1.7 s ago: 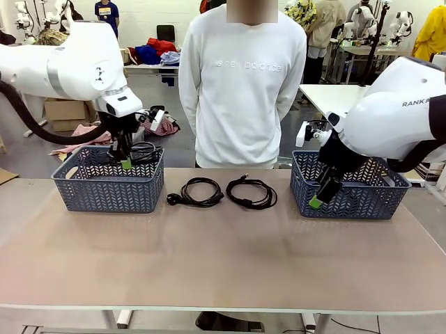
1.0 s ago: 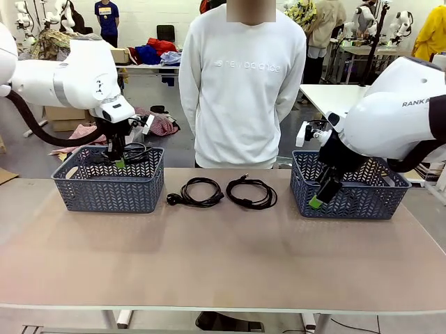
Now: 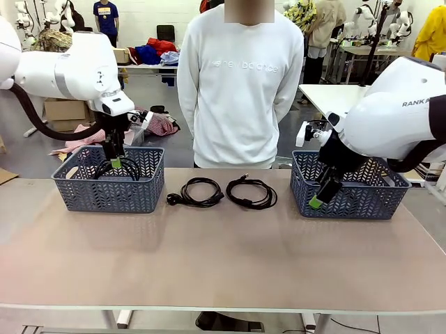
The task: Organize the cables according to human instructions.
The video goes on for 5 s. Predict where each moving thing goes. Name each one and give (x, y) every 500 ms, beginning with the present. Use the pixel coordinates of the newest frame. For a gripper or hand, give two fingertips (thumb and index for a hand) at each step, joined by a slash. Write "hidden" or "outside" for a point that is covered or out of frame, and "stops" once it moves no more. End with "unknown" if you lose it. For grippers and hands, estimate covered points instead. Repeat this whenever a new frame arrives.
coiled black cable: (118, 172) (119, 181) (119, 185) stops
hand on the left: outside outside outside outside outside outside outside outside (157, 157)/(151, 164) (124, 142)/(116, 151) (122, 142)/(115, 153)
robot's left gripper: (115, 167)/(121, 152) (114, 161)/(122, 147) (114, 162)/(122, 148) (115, 162)/(122, 148) (132, 163)/(136, 149) (149, 180)/(152, 163) (160, 197)/(164, 177) stops

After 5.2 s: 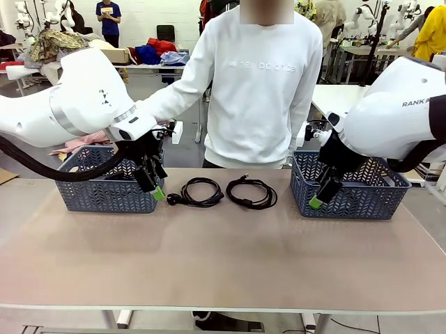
robot's left gripper: (161, 198)/(165, 178) (162, 197)/(167, 177) (181, 193)/(186, 174) (190, 194)/(194, 178) (191, 194)/(196, 178) (191, 196)/(196, 180) (191, 200)/(196, 185) (194, 205)/(199, 190) (195, 210)/(200, 196) (196, 213)/(200, 199) (197, 216)/(201, 202)

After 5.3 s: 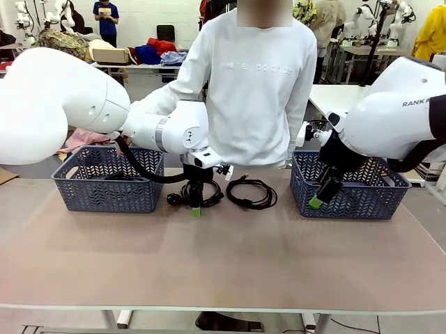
black power cord with plug: (197, 193) (197, 193) (197, 194) (196, 195) (193, 186) (190, 164) (180, 145) (160, 144) (128, 152) (120, 160) (121, 171)
hand on the left: (126, 145)/(118, 156) (126, 145)/(119, 157) (125, 145)/(120, 157) (125, 145)/(121, 157) (130, 134)/(124, 143) (183, 160)/(179, 166) (203, 170)/(199, 176) stops
robot's left gripper: (197, 216)/(201, 202) (199, 214)/(201, 204) (200, 208)/(200, 207) (199, 208)/(199, 206) (197, 196)/(197, 193) (192, 175)/(193, 173) (182, 155)/(183, 152) (158, 152)/(160, 149) (126, 158)/(128, 156) (114, 165)/(116, 162) (117, 167)/(119, 164)

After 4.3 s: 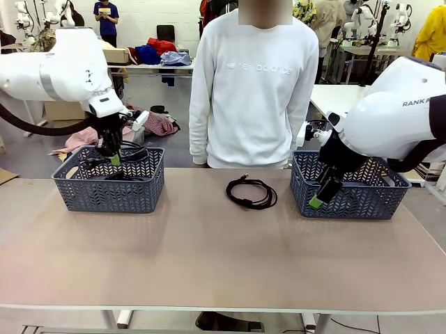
black power cord with plug: (120, 155) (121, 167) (122, 178) stops
hand on the left: (205, 171)/(201, 177) (205, 171)/(201, 177) (205, 171)/(201, 177) (204, 171)/(200, 177) (202, 171)/(198, 177) (200, 171)/(196, 178) (198, 172)/(194, 178) (194, 172)/(190, 178) (190, 173)/(186, 179) outside outside
robot's left gripper: (117, 163)/(119, 160) (116, 166)/(117, 164) (118, 167)/(121, 162) (114, 167)/(122, 152) (114, 165)/(123, 150) (119, 168)/(127, 154) (120, 167)/(127, 152) (139, 165)/(142, 150) (163, 181)/(164, 165) (169, 196)/(169, 178) (170, 197)/(170, 178)

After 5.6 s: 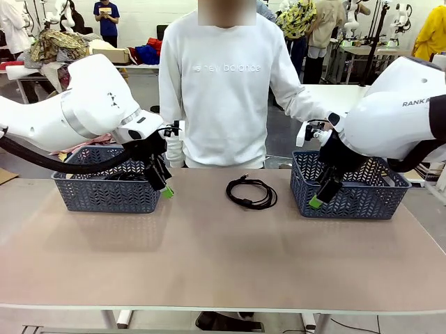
robot's right gripper: (319, 184)/(313, 205) (319, 184)/(313, 205) (319, 184)/(313, 205) (300, 179)/(288, 195) (279, 174)/(263, 187) (273, 173)/(256, 185) (273, 173)/(256, 185) (261, 181)/(242, 191) (247, 191)/(226, 201) (242, 194)/(222, 203) (242, 194)/(222, 204)

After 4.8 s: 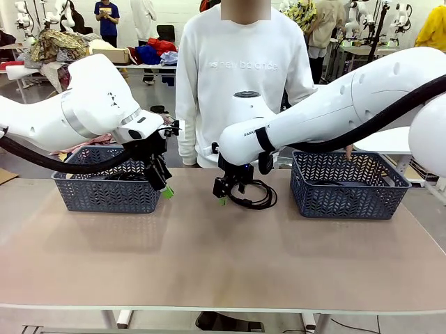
coiled black cable with strap: (252, 193) (252, 193) (252, 193) (252, 193) (252, 193) (251, 194) (249, 195) (246, 197) (247, 191) (256, 171) (270, 152)
hand on the right: (339, 146)/(348, 159) (339, 146)/(348, 159) (339, 146)/(348, 159) (339, 146)/(348, 159) (339, 146)/(347, 159) (340, 146)/(348, 159) (340, 146)/(349, 159) (340, 146)/(348, 159) (340, 142)/(347, 154) (329, 142)/(333, 150) outside
robot's right gripper: (242, 194)/(222, 204) (242, 195)/(223, 204) (242, 195)/(222, 204) (241, 198)/(221, 207) (239, 199)/(220, 208) (238, 201)/(221, 209) (233, 205)/(227, 208) (231, 206)/(228, 207) (230, 203)/(228, 203) (241, 182)/(239, 183) (262, 164)/(261, 165)

